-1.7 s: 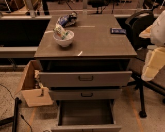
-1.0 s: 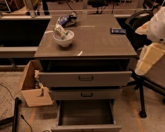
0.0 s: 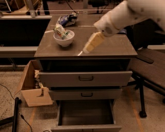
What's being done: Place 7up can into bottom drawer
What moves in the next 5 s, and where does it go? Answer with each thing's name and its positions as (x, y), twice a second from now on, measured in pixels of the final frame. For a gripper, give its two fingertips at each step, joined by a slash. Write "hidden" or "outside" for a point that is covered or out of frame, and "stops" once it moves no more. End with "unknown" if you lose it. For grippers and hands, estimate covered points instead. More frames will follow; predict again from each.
7up can: (62, 33) (62, 33) (62, 33) (62, 33) (62, 33) (62, 33) (63, 32) (65, 31) (68, 24) (74, 18) (86, 21)
robot gripper with yellow fingers: (85, 51)/(94, 25) (76, 46)/(85, 22) (66, 40)/(77, 20) (59, 36)/(69, 18) (57, 34)/(66, 18) (57, 35)/(65, 20) (57, 36)/(63, 24) (58, 35)/(63, 27) (61, 28)/(64, 22) (67, 23)/(70, 17) (77, 25)/(81, 19)

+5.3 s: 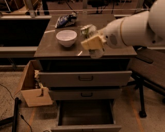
7up can: (92, 41) (99, 67) (98, 79) (98, 83) (96, 97) (95, 104) (94, 106) (95, 108) (95, 109) (95, 112) (94, 114)
robot gripper with yellow fingers: (82, 46)/(86, 38) (89, 72)/(92, 63) (89, 83)/(92, 75) (89, 87)/(92, 79) (89, 98)/(91, 93) (88, 104)/(90, 99) (88, 106)/(90, 101) (89, 107)/(91, 103) (90, 107)/(92, 104) (90, 110)/(92, 106) (89, 111)/(91, 107)

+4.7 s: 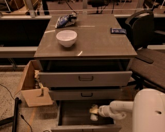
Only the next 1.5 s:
7up can: (95, 113) (94, 114) (92, 116) (92, 117)

